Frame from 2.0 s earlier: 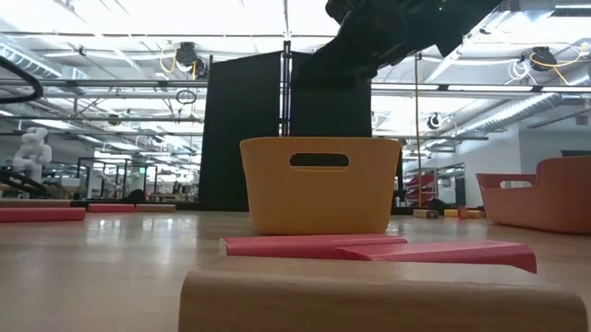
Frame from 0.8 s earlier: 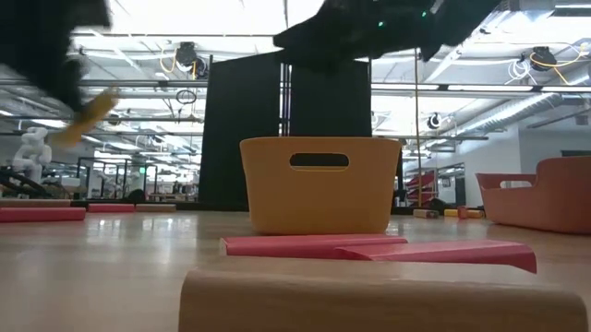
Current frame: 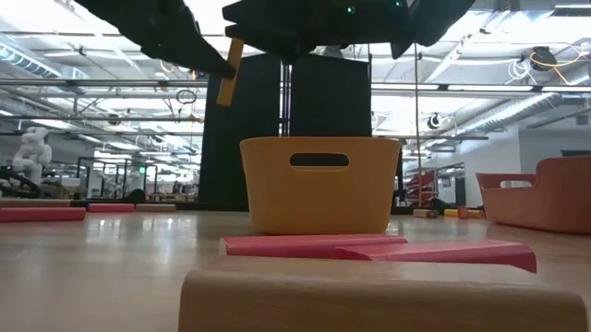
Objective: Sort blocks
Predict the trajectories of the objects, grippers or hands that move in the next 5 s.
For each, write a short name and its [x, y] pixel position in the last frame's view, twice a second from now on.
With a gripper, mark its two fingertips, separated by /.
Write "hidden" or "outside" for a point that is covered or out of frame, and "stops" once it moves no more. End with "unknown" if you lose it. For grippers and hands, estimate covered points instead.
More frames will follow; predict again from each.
yellow block: [230, 72] [236, 59] [241, 57] [261, 75] [309, 126] hidden hidden hidden hidden hidden hidden
robot's left gripper: [238, 76]/[237, 75] [246, 61]/[244, 58] [250, 53]/[249, 50] [219, 83]/[216, 79] [102, 149]/[95, 150] [61, 144]/[55, 148] [52, 162]/[52, 171] [40, 185]/[33, 193] [47, 197]/[46, 203] [27, 202]/[31, 206] outside
robot's right gripper: [225, 13]/[227, 30] [224, 14]/[227, 31] [225, 22]/[228, 31] [248, 36]/[250, 41] [282, 111]/[283, 115] [300, 131]/[300, 138] [299, 130]/[299, 137] [309, 138]/[307, 143] [325, 151]/[319, 154] [337, 160]/[330, 162] [345, 163]/[337, 166]

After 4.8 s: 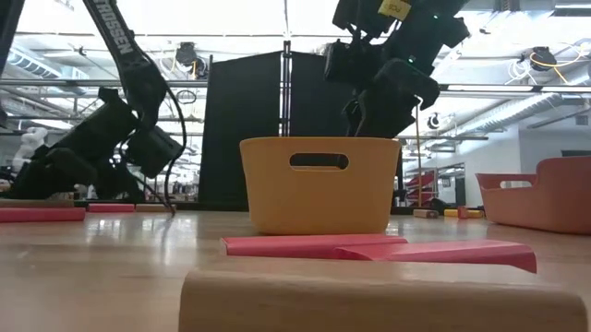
yellow block: hidden hidden hidden [103, 196] [196, 146] [233, 95] [242, 77] [251, 59] [255, 55] [275, 102] [299, 160]
robot's left gripper: outside outside [9, 218]/[8, 218] [89, 203]/[89, 203] [197, 155]/[197, 151] [236, 108]/[234, 104] [260, 70]/[257, 65] [260, 71]/[258, 67] [264, 69]/[262, 64] [224, 92]/[219, 85] [210, 102]/[207, 96]
robot's right gripper: [347, 165]/[339, 167] [345, 163]/[338, 166] [341, 160]/[334, 163] [340, 161]/[334, 163] [309, 139]/[308, 145] [258, 71]/[262, 81] [243, 28]/[249, 43] [241, 15]/[247, 31] [244, 22]/[246, 27] [257, 45]/[259, 51] [299, 117]/[300, 125]

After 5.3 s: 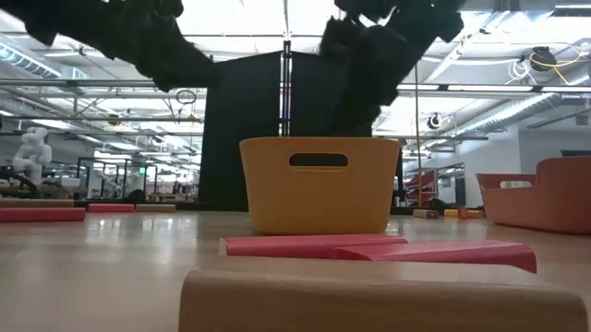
robot's left gripper: [226, 82]/[225, 72] [228, 85]/[228, 79] [243, 84]/[244, 79] [247, 71]/[245, 62] [256, 62]/[257, 53] [296, 130]/[299, 126] [302, 121]/[304, 117] [300, 123]/[301, 118] [299, 124]/[300, 120] [294, 119]/[294, 115] [292, 117]/[292, 112]
robot's right gripper: [326, 135]/[325, 140] [401, 149]/[406, 151] [427, 175]/[434, 174] [440, 191]/[446, 189] [428, 140]/[434, 141] [447, 182]/[455, 181] [457, 199]/[458, 199] [460, 207]/[460, 207] [462, 201]/[462, 201] [461, 209]/[461, 209] [449, 209]/[449, 209]

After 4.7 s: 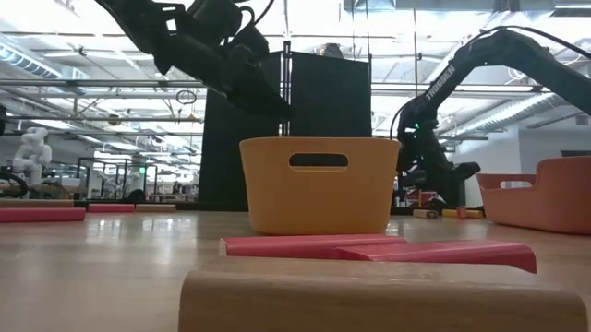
yellow block: [461, 213] [453, 213] [450, 213] [451, 213] [438, 213] [422, 212] [418, 212] [418, 212] [414, 212] [410, 212] [409, 212]
robot's right gripper: [457, 208]/[457, 208] [435, 205]/[435, 205] [441, 197]/[441, 197] [447, 208]/[447, 208] [427, 208]/[427, 208] [396, 201]/[396, 201] [407, 200]/[407, 200] [410, 210]/[410, 210] [401, 211]/[401, 211] [387, 201]/[387, 201] [357, 184]/[357, 184]

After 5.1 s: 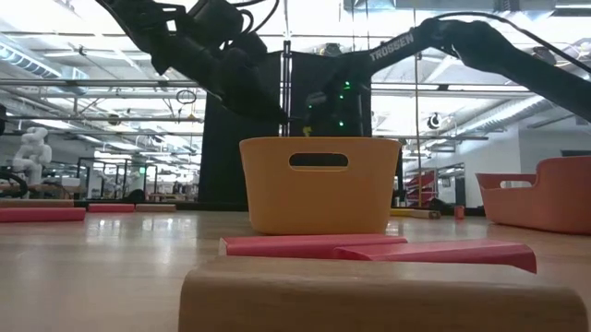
yellow block: [409, 212] [409, 212] [409, 212] [409, 212] [409, 212] [409, 212] [411, 212] [413, 212] [408, 208] [375, 172] [333, 89]
robot's left gripper: [286, 125]/[285, 121] [247, 167]/[242, 163] [249, 159]/[245, 153] [255, 154]/[251, 149] [259, 151]/[256, 146] [268, 142]/[264, 138] [267, 143]/[263, 139] [268, 142]/[265, 137] [268, 142]/[264, 138] [244, 134]/[241, 133] [237, 105]/[238, 102]
robot's right gripper: [355, 183]/[355, 183] [391, 178]/[391, 178] [377, 187]/[380, 187] [370, 195]/[370, 194] [382, 211]/[385, 208] [378, 204]/[381, 202] [386, 201]/[392, 198] [393, 218]/[396, 213] [392, 217]/[393, 215] [365, 179]/[366, 180] [327, 43]/[324, 53]

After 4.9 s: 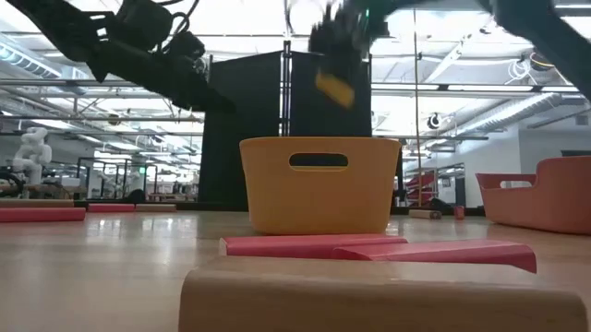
robot's left gripper: [235, 110]/[236, 108] [239, 102]/[236, 97] [226, 123]/[222, 122] [229, 119]/[226, 116] [223, 127]/[222, 120] [189, 160]/[190, 149] [89, 147]/[99, 142] [41, 171]/[42, 171] [46, 193]/[42, 195] [51, 197]/[48, 197] [40, 204]/[34, 204]
robot's right gripper: [325, 74]/[323, 82] outside [296, 44]/[292, 53] [315, 105]/[310, 116] [369, 91]/[357, 105] [360, 78]/[352, 87] [348, 70]/[342, 73] [358, 85]/[350, 88] stops

